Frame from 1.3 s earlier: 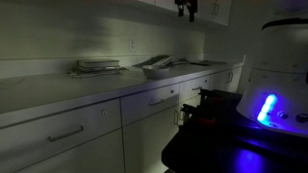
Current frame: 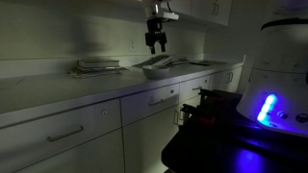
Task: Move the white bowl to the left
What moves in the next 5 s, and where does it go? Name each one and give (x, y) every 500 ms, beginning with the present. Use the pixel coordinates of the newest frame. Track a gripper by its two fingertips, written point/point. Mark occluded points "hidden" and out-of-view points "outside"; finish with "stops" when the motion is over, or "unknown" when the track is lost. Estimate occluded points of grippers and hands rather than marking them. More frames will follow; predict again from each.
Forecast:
white bowl: (156, 72) (156, 72) (156, 72) (162, 72) (159, 68) (151, 63) (141, 63) (133, 69) (128, 72) stops
gripper: (163, 52)/(154, 54) (159, 62)/(152, 67) (158, 67)/(155, 71) (160, 72)/(159, 72) (156, 68)/(155, 68) (145, 58)/(144, 59) (135, 60)/(134, 60) (124, 66)/(123, 66) (123, 69)/(122, 70) (125, 54)/(118, 55) (144, 42)/(137, 41)

